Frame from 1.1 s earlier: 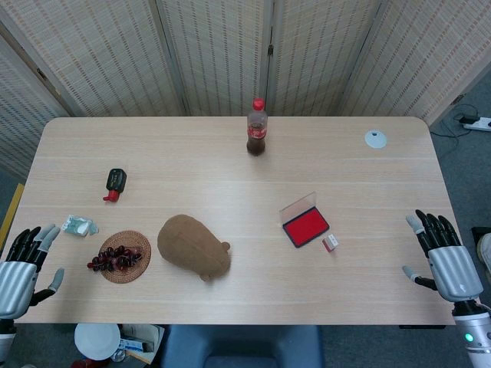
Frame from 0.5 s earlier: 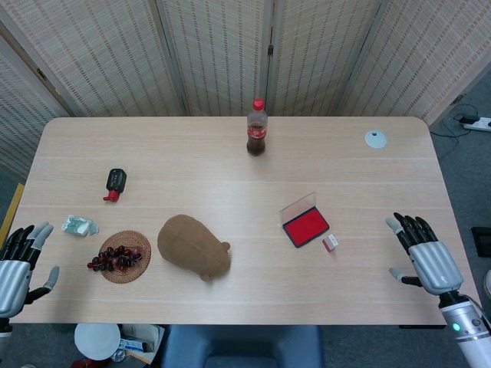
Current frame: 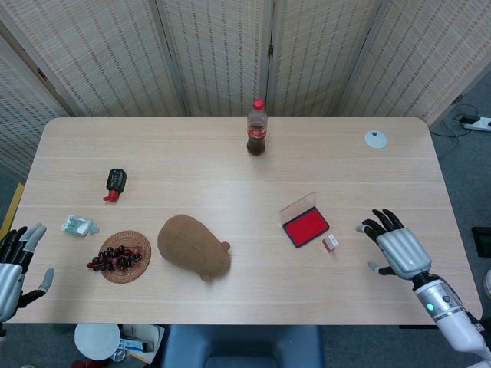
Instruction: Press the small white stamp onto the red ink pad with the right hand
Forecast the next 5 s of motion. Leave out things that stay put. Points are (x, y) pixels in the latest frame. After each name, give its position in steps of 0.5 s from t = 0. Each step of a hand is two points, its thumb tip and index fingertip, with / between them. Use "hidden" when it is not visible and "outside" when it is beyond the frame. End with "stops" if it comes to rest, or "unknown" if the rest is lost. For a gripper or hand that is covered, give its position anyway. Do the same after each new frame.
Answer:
small white stamp: (331, 243) (331, 243) (331, 243) (331, 243) (331, 243) (331, 243) (331, 242) (328, 238) (319, 232) (313, 228) (310, 227)
left robot hand: (51, 269)/(44, 227) (48, 270)/(40, 228) (42, 271)/(31, 229) (39, 274)/(29, 231) (38, 274)/(27, 231) (36, 273)/(25, 230) (36, 272)/(23, 230) (36, 271)/(23, 229) (33, 272)/(19, 230) (28, 274)/(13, 231) (24, 275)/(7, 232)
right robot hand: (370, 264)/(357, 228) (356, 256)/(344, 223) (344, 255)/(332, 224) (337, 255)/(327, 227) (335, 254)/(326, 228) (334, 253)/(327, 230) (334, 251)/(329, 233) (331, 246)/(326, 229) (321, 239)/(317, 223) (315, 236)/(311, 220) (312, 235)/(308, 219)

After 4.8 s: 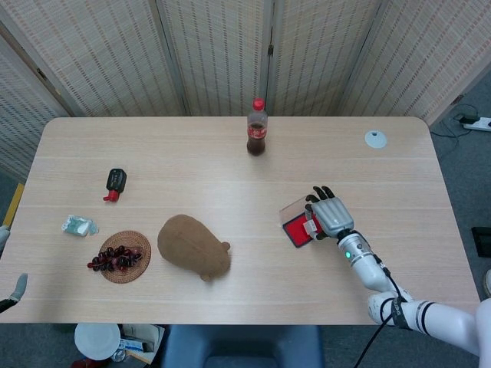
small white stamp: (310, 227) (310, 227) (319, 228) (328, 243) (332, 249) stops
left robot hand: (25, 274)/(8, 232) (23, 276)/(7, 233) (27, 273)/(12, 231) (27, 273)/(13, 230) (28, 273)/(13, 230) (28, 273)/(12, 231) (27, 273)/(11, 231) (25, 273)/(9, 231) (27, 272)/(11, 230) (36, 269)/(24, 227) (49, 266)/(42, 225)
right robot hand: (312, 235)/(308, 219) (311, 235)/(307, 219) (321, 237)/(317, 221) (331, 252)/(327, 235) (334, 257)/(330, 240) (334, 257)/(330, 240) (336, 257)/(330, 239) (337, 257)/(329, 232) (349, 257)/(338, 216) (392, 260)/(392, 212) (417, 268)/(425, 219)

